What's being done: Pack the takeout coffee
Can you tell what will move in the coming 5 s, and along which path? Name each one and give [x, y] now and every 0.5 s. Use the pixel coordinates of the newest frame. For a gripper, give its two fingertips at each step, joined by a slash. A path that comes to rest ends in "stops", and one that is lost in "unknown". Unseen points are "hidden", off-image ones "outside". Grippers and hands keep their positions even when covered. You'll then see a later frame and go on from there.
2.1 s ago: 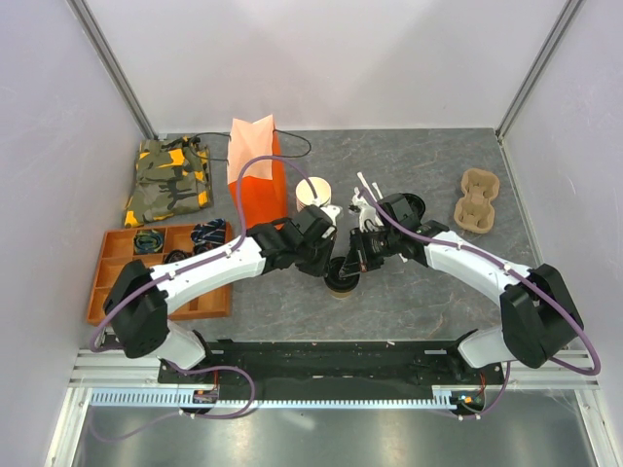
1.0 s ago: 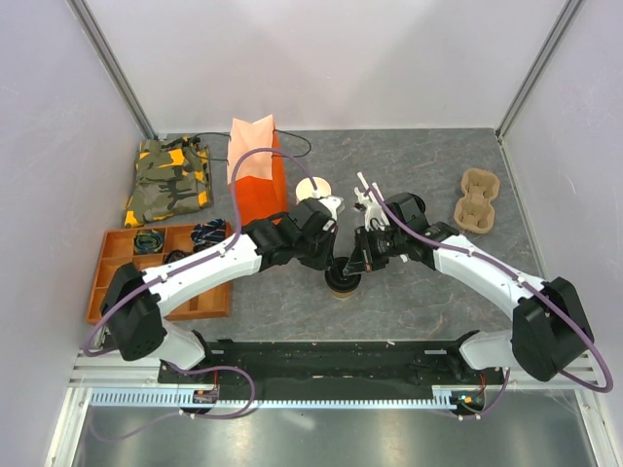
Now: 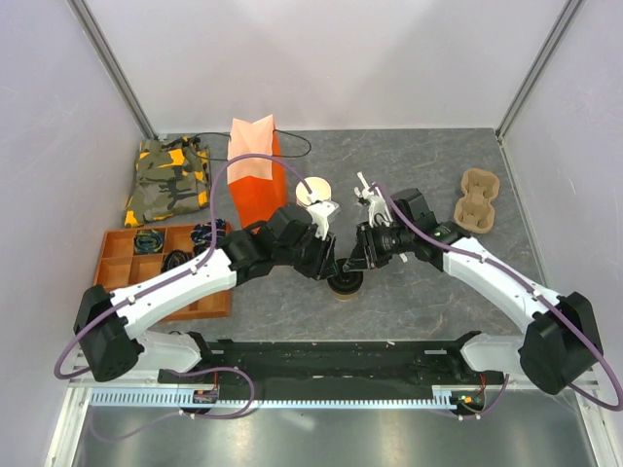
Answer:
robot's left gripper: [329, 266]/[337, 270] [336, 275]/[338, 277] [335, 271]/[337, 272] [339, 262]/[341, 264] [341, 270]/[344, 272] [346, 281]/[347, 282] stops
robot's right gripper: [344, 268]/[347, 267] [352, 264]/[354, 263] [356, 269]/[357, 268] [356, 280]/[357, 280] [354, 271]/[356, 271] [368, 274]/[369, 274] [371, 262]/[371, 261] [364, 268]/[365, 267] [363, 260]/[364, 260] stops

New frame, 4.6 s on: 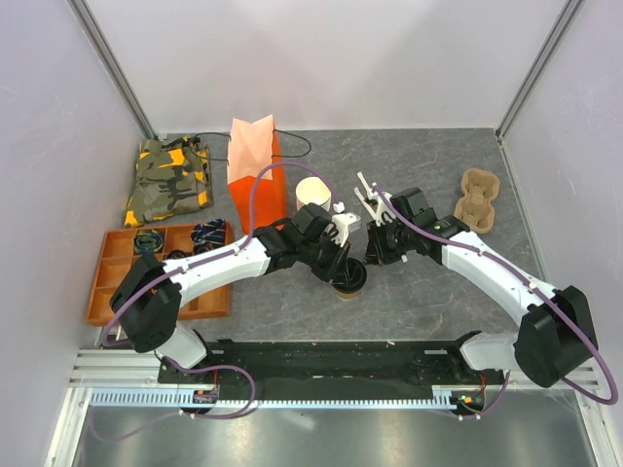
robot's left gripper: [348, 281]/[348, 281] [348, 281]/[348, 281] [347, 280]/[347, 280] [348, 279]/[348, 279] [348, 279]/[348, 279] [348, 279]/[348, 279] [347, 279]/[347, 279] [347, 278]/[347, 278] [335, 254]/[344, 262] [289, 218]/[303, 223] [286, 222]/[300, 226]
robot's right gripper: [364, 262]/[365, 262] [365, 262]/[366, 262] [360, 262]/[360, 262] [362, 253]/[362, 253] [367, 276]/[367, 276] [374, 256]/[374, 255] [362, 271]/[363, 270] [363, 264]/[366, 263] [358, 260]/[374, 248] [345, 278]/[365, 254] [338, 279]/[359, 256]

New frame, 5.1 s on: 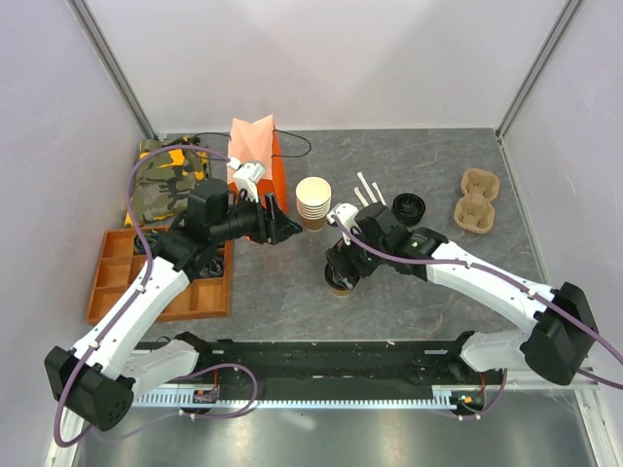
brown coffee cup with black lid: [341, 276] [341, 276] [341, 276] [341, 274] [342, 271] [357, 240] [371, 185] [411, 174] [437, 182] [440, 200] [440, 201]
robot's left gripper: [288, 223]/[301, 227] [289, 225]/[302, 228] [289, 225]/[302, 228] [290, 224]/[303, 227] [290, 221]/[303, 224] [292, 213]/[305, 217] [292, 197]/[305, 204] [293, 197]/[305, 204] [296, 196]/[308, 203] [295, 189]/[307, 196] [291, 186]/[304, 192]
robot's right gripper: [335, 279]/[356, 256] [333, 283]/[353, 259] [335, 282]/[353, 258] [335, 282]/[352, 260] [339, 277]/[355, 256] [352, 242]/[371, 226] [364, 183]/[386, 171] [408, 160]/[432, 152] [435, 177]/[459, 171] [433, 192]/[456, 187] [429, 195]/[459, 189]

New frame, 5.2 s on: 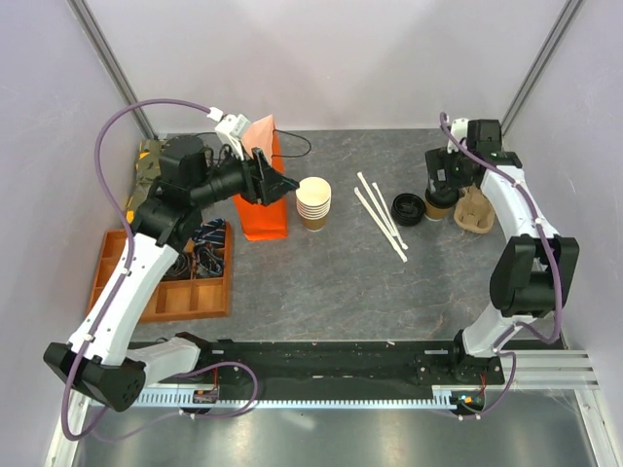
robot's left gripper: [283, 176]/[297, 182] [207, 135]/[226, 134] [194, 161]/[212, 157] [215, 174]/[230, 173] [247, 181]/[261, 185] [249, 180]/[262, 184] stops
robot's right gripper: [431, 186]/[461, 179] [397, 153]/[426, 142] [471, 179]/[505, 174] [508, 205]/[520, 206] [491, 198]/[502, 198] [492, 203]/[498, 203] [489, 205]/[495, 205] stops

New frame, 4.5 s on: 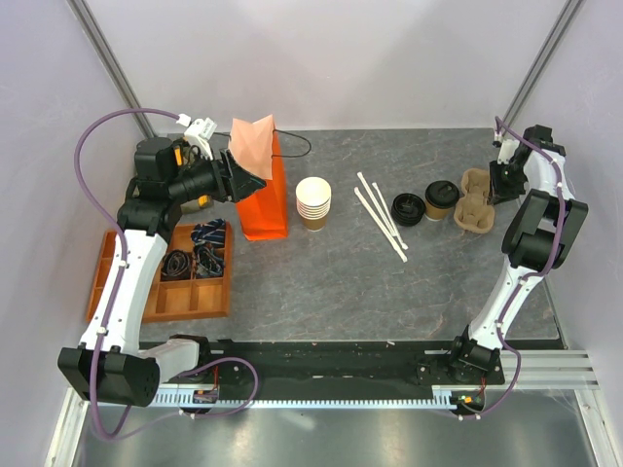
brown pulp cup carrier: [477, 200] [477, 199] [479, 199] [486, 202] [485, 209] [431, 243] [389, 271] [372, 287] [370, 290] stops
brown pulp cup carrier: [477, 201] [477, 200] [479, 200] [486, 203] [485, 210] [431, 244] [389, 272] [372, 288] [370, 291] stops
robot's left gripper: [251, 179]/[264, 182] [251, 179]/[265, 182] [251, 178]/[265, 181] [258, 181]/[271, 185] [279, 196]/[290, 211] [311, 247]/[311, 265] [347, 285]/[345, 294] [364, 294]/[362, 302] [365, 300]/[362, 306] [362, 305]/[360, 310] [363, 305]/[360, 310]
robot's right gripper: [489, 203]/[495, 203] [489, 206]/[492, 206] [493, 205]/[493, 205] [505, 202]/[505, 202] [505, 216]/[505, 216] [439, 246]/[439, 246] [393, 277]/[393, 277] [385, 284]/[385, 284] [383, 287]/[383, 287] stops

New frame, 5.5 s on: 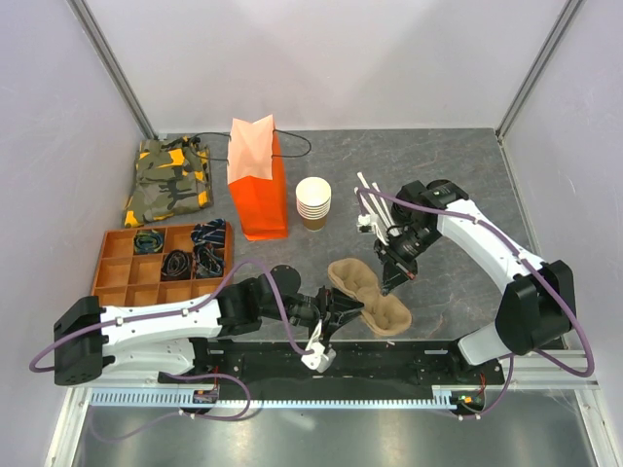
brown pulp cup carrier: [369, 297] [365, 292] [360, 280] [358, 264] [348, 258] [326, 265] [322, 264] [323, 263] [328, 263] [331, 261] [334, 253]
brown pulp cup carrier: [369, 298] [365, 293] [360, 281] [359, 279] [359, 279] [359, 279] [376, 268] [426, 233] [495, 186] [479, 200] [481, 200]
robot's left gripper: [364, 308]/[362, 312] [365, 308]/[363, 311] [365, 300]/[365, 300] [367, 282]/[367, 282] [349, 282]/[349, 282] [325, 289]/[325, 289] [324, 285]/[324, 285] [327, 287]/[327, 287] [332, 285]/[332, 285] [334, 287]/[334, 287] [346, 268]/[346, 268]
robot's right gripper: [382, 292]/[382, 292] [377, 285]/[377, 285] [374, 271]/[375, 265] [390, 243]/[400, 231] [392, 257]/[403, 249] [375, 271]/[384, 262] [381, 278]/[381, 278] [467, 202]/[467, 202] [510, 197]/[510, 197] [488, 208]/[508, 207] [500, 157]/[532, 158]

